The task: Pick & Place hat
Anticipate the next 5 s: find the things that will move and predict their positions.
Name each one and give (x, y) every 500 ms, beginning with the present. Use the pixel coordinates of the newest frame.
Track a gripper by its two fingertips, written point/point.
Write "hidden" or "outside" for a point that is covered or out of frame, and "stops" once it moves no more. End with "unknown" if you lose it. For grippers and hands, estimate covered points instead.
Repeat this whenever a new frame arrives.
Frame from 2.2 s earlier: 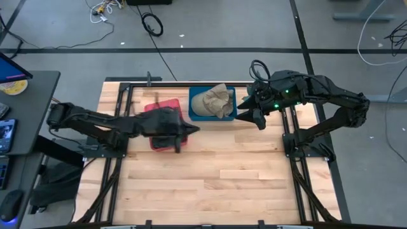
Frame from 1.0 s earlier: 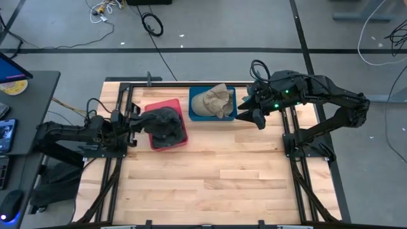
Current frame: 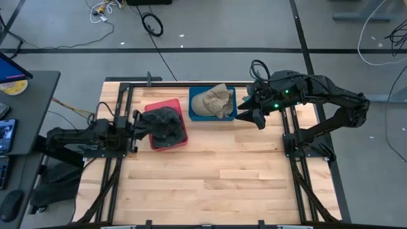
robot's left gripper: (154, 128)/(154, 128) (159, 134)/(159, 135) stops
robot's right gripper: (235, 118)/(237, 109) (235, 118)/(237, 109) (236, 120)/(238, 112) (247, 120)/(247, 119) (248, 110)/(248, 110) (262, 111)/(262, 111) (277, 116)/(277, 116) (274, 123)/(274, 123) (272, 133)/(272, 133) (266, 133)/(266, 133) (254, 133)/(254, 133)

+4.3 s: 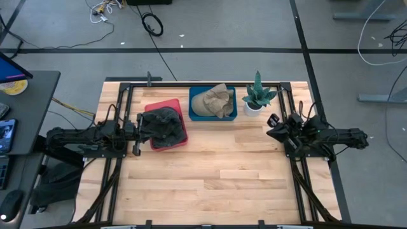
robot's right gripper: (268, 133)/(268, 133) (256, 131)/(256, 131) stops

